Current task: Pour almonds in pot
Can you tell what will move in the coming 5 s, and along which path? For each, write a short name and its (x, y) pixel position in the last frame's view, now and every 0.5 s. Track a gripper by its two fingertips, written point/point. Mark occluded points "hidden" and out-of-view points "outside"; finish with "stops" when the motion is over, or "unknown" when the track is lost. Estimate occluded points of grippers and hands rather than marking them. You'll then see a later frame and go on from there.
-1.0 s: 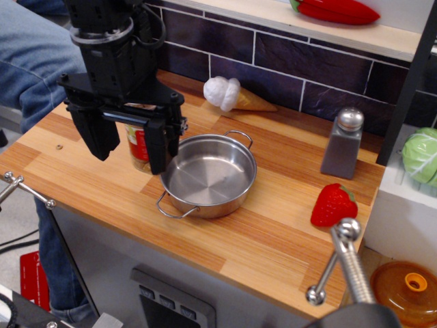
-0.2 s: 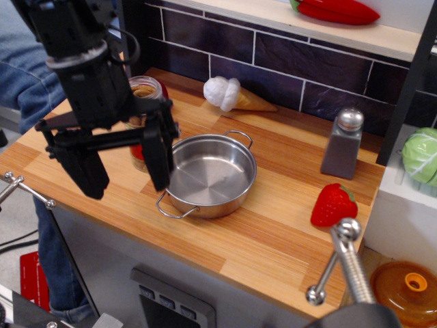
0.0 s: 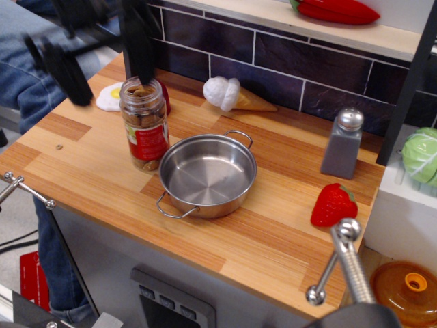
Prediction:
glass almond jar with red label: (145, 125) (145, 125) (145, 125) (145, 125) (145, 125) (149, 132) (161, 141) (179, 103) (208, 92) (214, 98) (225, 107)
steel pot with two handles: (208, 176) (208, 176) (208, 176) (208, 176) (208, 176) (213, 178) (226, 183) stops
brown almonds: (145, 128) (145, 128) (145, 128) (145, 128) (145, 128) (149, 135) (161, 143) (179, 105) (208, 91) (216, 101) (227, 118)
black two-finger gripper: (83, 104)/(145, 83) (66, 85)/(122, 61) (60, 87)/(107, 64) (78, 112)/(122, 90) (103, 122)/(147, 98) (118, 140)/(163, 115) (132, 148)/(172, 128) (153, 113)/(189, 95) (184, 104)/(218, 82) (191, 104)/(228, 85) (203, 102)/(242, 87)

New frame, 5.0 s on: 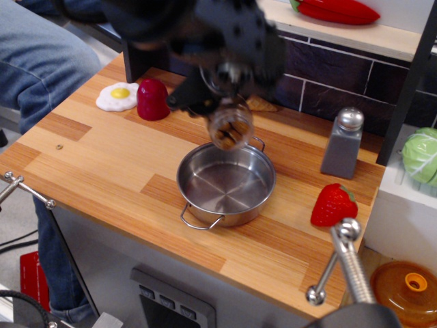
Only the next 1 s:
glass almond jar with red label: (225, 107) (236, 97) (242, 86)
brown almonds: (227, 118) (233, 141) (227, 194)
black two-finger gripper: (203, 102)/(242, 87) (216, 93)/(253, 81) (224, 79)/(260, 74)

